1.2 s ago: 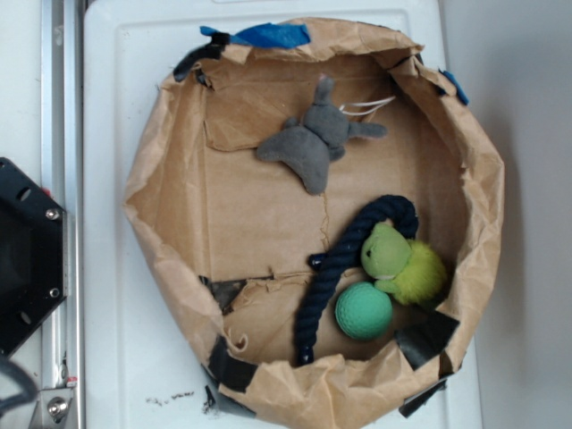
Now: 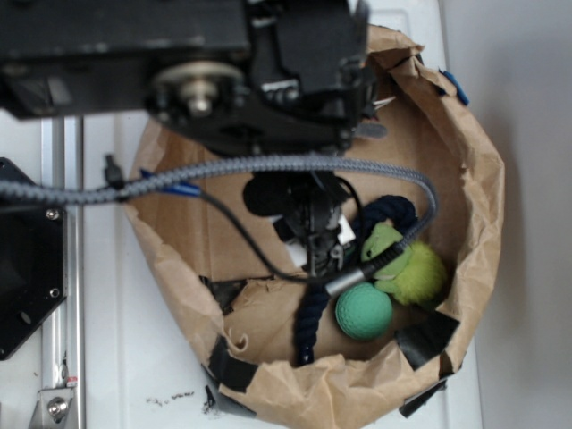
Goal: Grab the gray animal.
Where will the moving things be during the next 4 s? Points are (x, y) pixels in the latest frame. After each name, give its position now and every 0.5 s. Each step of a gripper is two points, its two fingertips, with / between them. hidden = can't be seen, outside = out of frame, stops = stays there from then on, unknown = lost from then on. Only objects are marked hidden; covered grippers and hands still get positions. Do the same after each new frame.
gray plush animal: (315, 139) (315, 139) (315, 139) (315, 139) (313, 139) (311, 137) (309, 138) (305, 140) (301, 140)
robot's right gripper: (274, 145)/(321, 244) (274, 144)/(321, 244) (315, 140)/(357, 221) (337, 123)/(376, 197) (333, 95)/(373, 167) (309, 95)/(352, 162) (318, 116)/(354, 179) (312, 129)/(338, 181) (318, 162)/(334, 234)

